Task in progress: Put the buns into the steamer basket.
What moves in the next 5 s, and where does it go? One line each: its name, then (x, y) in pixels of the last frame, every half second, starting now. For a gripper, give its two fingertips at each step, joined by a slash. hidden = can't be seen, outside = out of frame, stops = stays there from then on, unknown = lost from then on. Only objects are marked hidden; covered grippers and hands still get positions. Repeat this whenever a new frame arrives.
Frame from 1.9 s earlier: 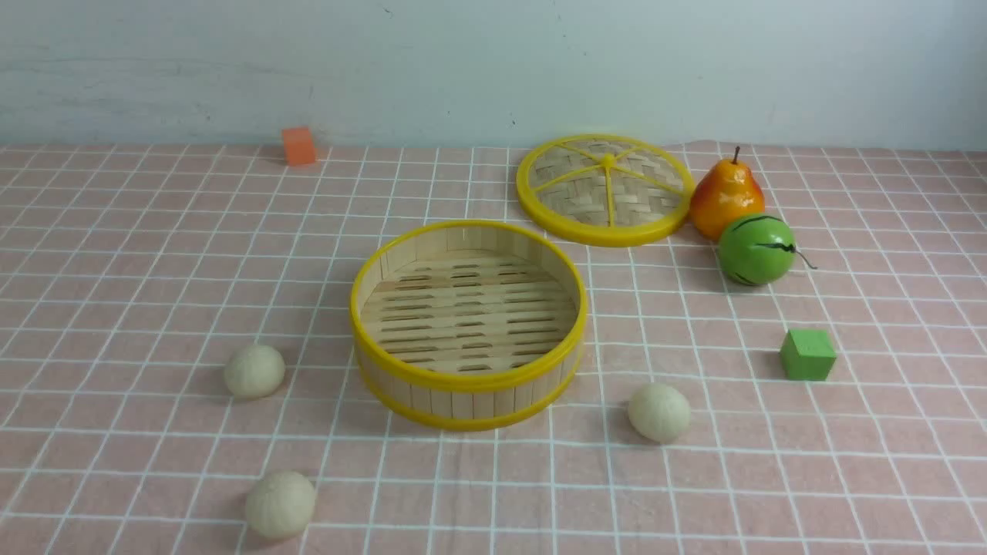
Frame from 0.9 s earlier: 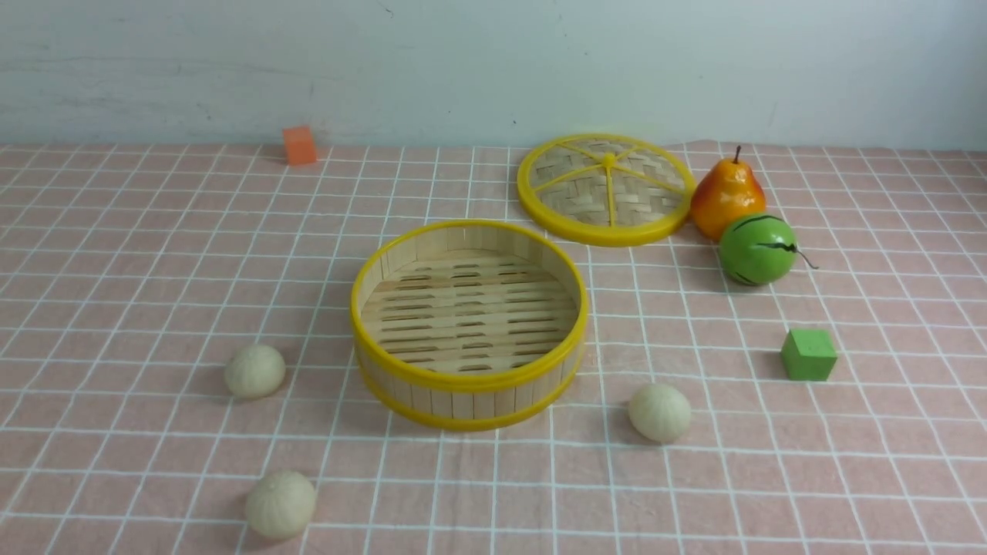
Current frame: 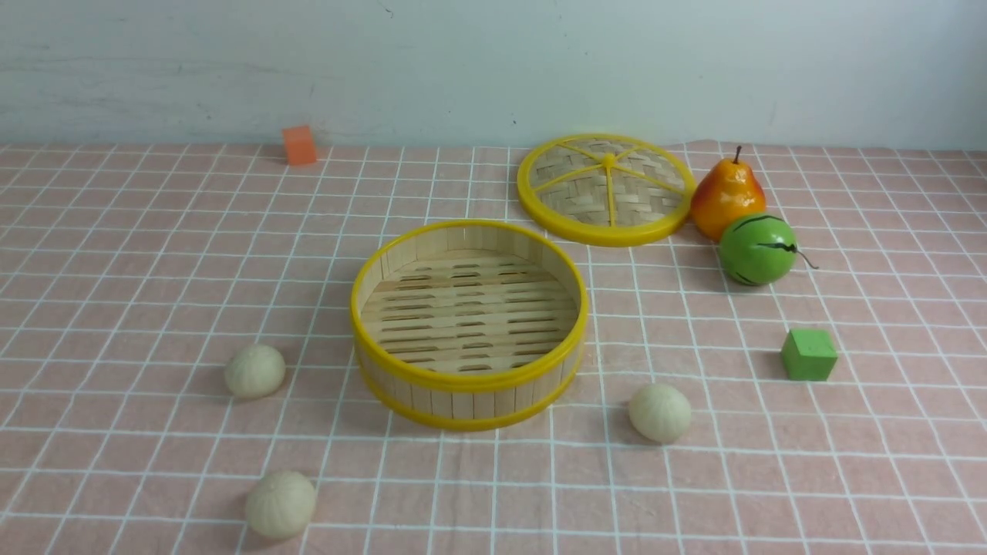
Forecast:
white bun: (254, 372) (254, 372) (254, 372) (254, 372) (254, 372) (254, 372) (260, 362) (266, 356) (273, 355) (290, 254) (473, 265)
robot's left gripper: outside outside/(31, 546) outside (63, 404)/(63, 404) (150, 341)/(151, 341) (182, 313)/(255, 314) (229, 374)/(290, 375) (247, 363)/(305, 361) (272, 353)/(300, 351) (299, 256)/(300, 256) (490, 257)/(491, 257)
robot's right gripper: outside outside outside (982, 442)/(982, 442) outside outside (807, 430)/(810, 428) (816, 404)/(820, 403) (807, 405)/(812, 402) (807, 407)/(812, 404) (819, 395)/(826, 392)

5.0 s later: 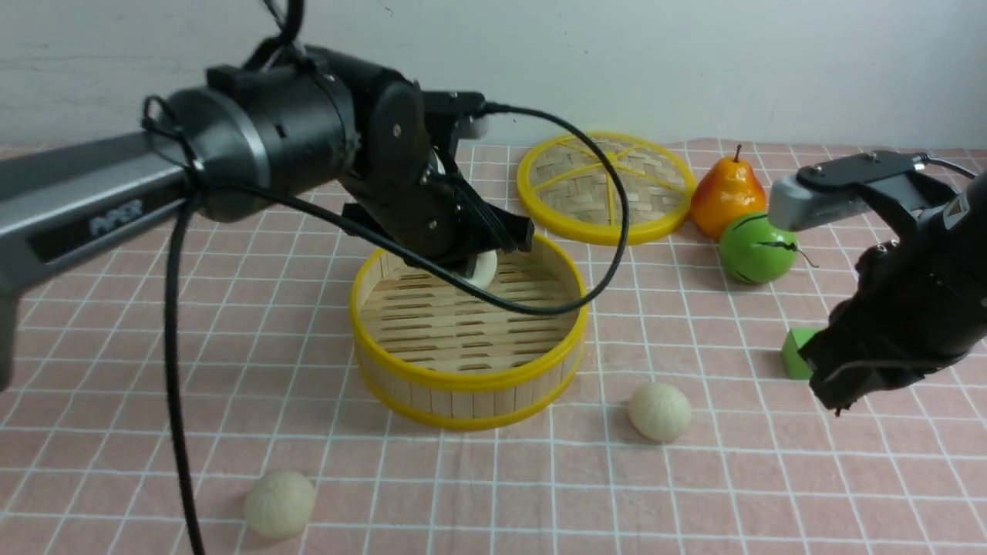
white bun: (473, 265) (461, 290) (448, 315) (446, 325) stops
white bun: (279, 504) (279, 504) (279, 504) (279, 504) (279, 504) (277, 503) (285, 452) (381, 257) (403, 285) stops
robot's left gripper: (490, 257)/(491, 257) (480, 306)/(508, 308) (428, 215)/(497, 223) (277, 263)/(357, 270) (286, 448)/(361, 449) (275, 491)/(346, 494) (305, 451)/(307, 452) (410, 235)/(412, 235) (419, 271)/(440, 272) (392, 199)/(454, 200) outside
robot's right gripper: (819, 395)/(826, 392) (816, 393)/(825, 389) (811, 386)/(822, 381) (812, 397)/(825, 391) (786, 397)/(799, 391) (786, 397)/(800, 391) (784, 396)/(800, 389) (782, 395)/(799, 387) (779, 388)/(796, 380) (768, 380)/(791, 370) (687, 347)/(720, 324)

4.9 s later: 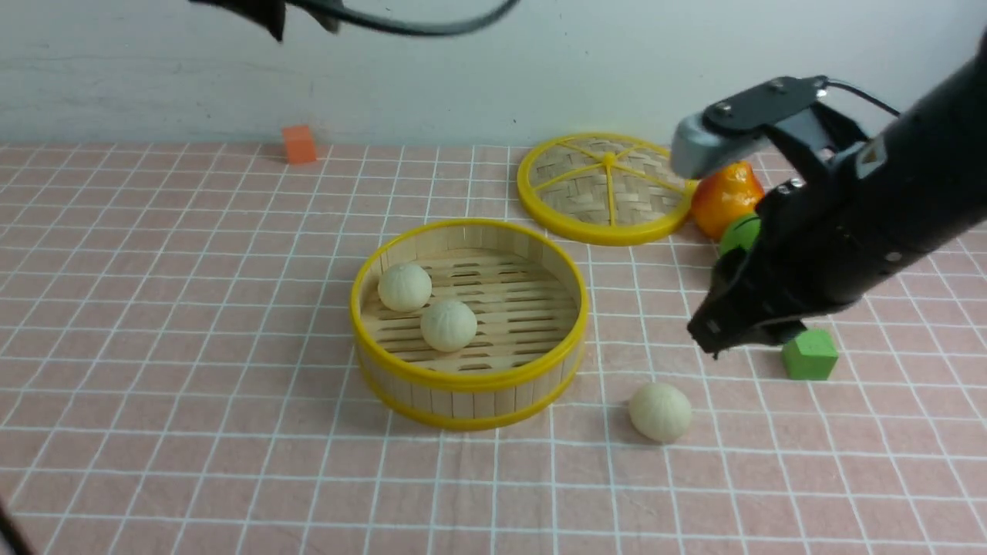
white bun: (660, 412) (660, 412) (657, 395) (552, 316) (510, 296) (507, 310) stops
robot's left gripper: outside (83, 51)/(83, 51) outside outside outside outside outside stops
robot's right gripper: (701, 338)/(731, 318) (639, 400)/(701, 368) (650, 400)/(658, 396) (526, 244)/(533, 241) (487, 305)/(531, 285) (524, 121)/(573, 102) (763, 162)/(763, 162) (886, 231)/(887, 230) (865, 267)/(865, 267) outside outside

